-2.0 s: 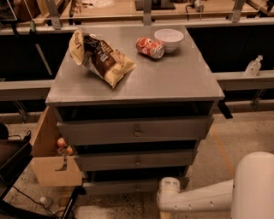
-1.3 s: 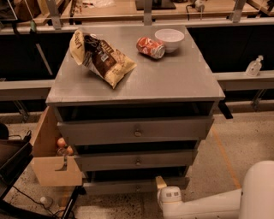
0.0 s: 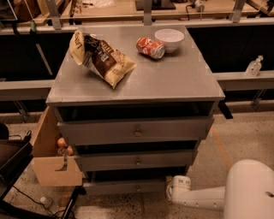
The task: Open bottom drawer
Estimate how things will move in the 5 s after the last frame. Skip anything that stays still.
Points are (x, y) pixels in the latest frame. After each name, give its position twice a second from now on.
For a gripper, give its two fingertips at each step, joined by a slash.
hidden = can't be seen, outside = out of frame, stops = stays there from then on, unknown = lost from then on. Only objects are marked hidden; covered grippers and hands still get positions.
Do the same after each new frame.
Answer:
white robot gripper with yellow fingers: (169, 177)/(170, 195) (169, 177)/(170, 194) (169, 177)/(170, 193) (169, 177)/(170, 193) (169, 177)/(170, 193) (169, 177)/(170, 193) (169, 177)/(170, 193) (169, 177)/(170, 193) (169, 177)/(170, 193) (169, 177)/(172, 207) (166, 173)/(169, 207)

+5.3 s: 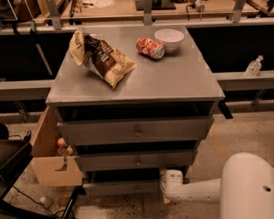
white robot gripper with yellow fingers: (162, 169)/(166, 202) (158, 169)/(161, 192) (158, 175)/(159, 181) (158, 174)/(159, 180) (159, 174)/(160, 179) (159, 173)/(160, 178) (159, 172)/(160, 177) (159, 174)/(160, 178) (159, 176)/(160, 180) stops

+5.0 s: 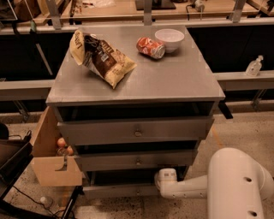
white robot gripper with yellow fingers: (159, 177)/(161, 181) (159, 177)/(161, 181) (159, 177)/(161, 181) (160, 177)/(161, 182) (158, 175)/(161, 184) (158, 171)/(161, 188) (158, 175)/(161, 184) (160, 177)/(161, 182) (160, 177)/(161, 182) (160, 175)/(161, 179) (160, 173)/(161, 177)

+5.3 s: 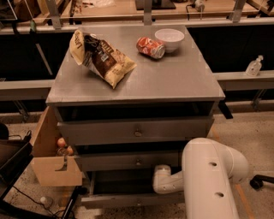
gray wooden drawer with round knob: (137, 189) (137, 190) (137, 191) (137, 191) (137, 191) (137, 191) (138, 195) stops
white robot gripper with yellow fingers: (160, 172)/(161, 175) (161, 173)/(162, 177) (159, 172)/(161, 176) (157, 170)/(158, 174) (156, 168)/(158, 172) (158, 168)/(159, 172) (161, 172)/(162, 176) (162, 176)/(163, 179) (162, 176)/(163, 180) (162, 175)/(163, 178) (164, 175)/(166, 179)

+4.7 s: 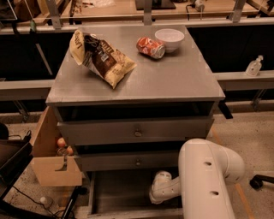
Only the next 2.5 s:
white robot gripper with yellow fingers: (162, 174)/(164, 178) (165, 176)/(166, 180) (166, 179)/(167, 183) stops

